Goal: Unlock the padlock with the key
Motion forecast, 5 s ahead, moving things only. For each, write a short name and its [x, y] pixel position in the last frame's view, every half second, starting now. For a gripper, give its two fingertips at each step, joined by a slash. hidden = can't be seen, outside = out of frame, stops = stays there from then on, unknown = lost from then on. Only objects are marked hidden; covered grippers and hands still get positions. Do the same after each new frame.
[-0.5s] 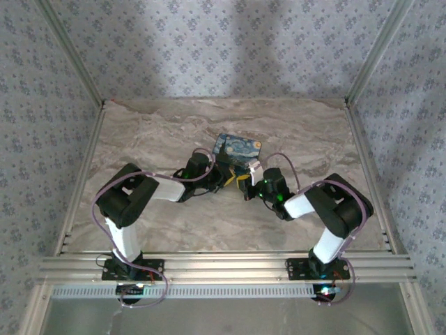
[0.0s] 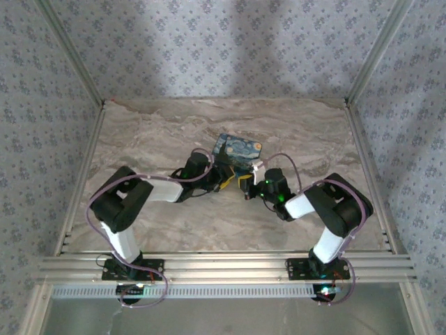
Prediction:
robot's left gripper: [229, 180]/[234, 174] [205, 169]/[214, 160] [204, 153]/[215, 146] [215, 160]/[224, 156] [213, 166]/[221, 163] [208, 167]/[218, 163] [223, 148]/[230, 145] [226, 155]/[233, 152] stops
robot's right gripper: [239, 179]/[239, 179] [240, 183]/[240, 183] [246, 181]/[254, 181] [249, 167]/[262, 168] [244, 153]/[255, 155] [255, 154]/[268, 156] [237, 176]/[247, 176] [232, 175]/[240, 175] [234, 174]/[239, 174] [236, 175]/[238, 175] [237, 175]/[237, 175]

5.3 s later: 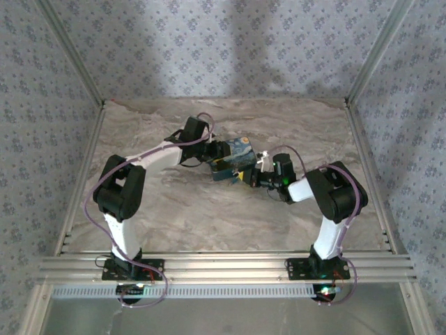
small blue padlock: [235, 179] [236, 177] [248, 181] [259, 186] [260, 204] [261, 211] stops
small silver key: [231, 184] [231, 182] [243, 187] [254, 191] [254, 208] [254, 214] stops
robot's left gripper: [223, 157]/[231, 154] [222, 161]/[230, 157] [217, 159]/[227, 154] [184, 148]/[199, 143] [169, 151]/[186, 146] [168, 152]/[185, 146] [144, 147]/[165, 140] [109, 155]/[136, 146] [114, 169]/[140, 162] [123, 167]/[148, 163] [131, 162]/[155, 162]
robot's right gripper: [240, 175]/[240, 175] [242, 173]/[242, 173] [252, 170]/[252, 170] [265, 182]/[265, 182] [268, 206]/[268, 206] [266, 206]/[269, 207] [277, 179]/[285, 181] [304, 154]/[328, 160] [302, 166]/[327, 168] [296, 164]/[319, 165] [296, 158]/[319, 159]

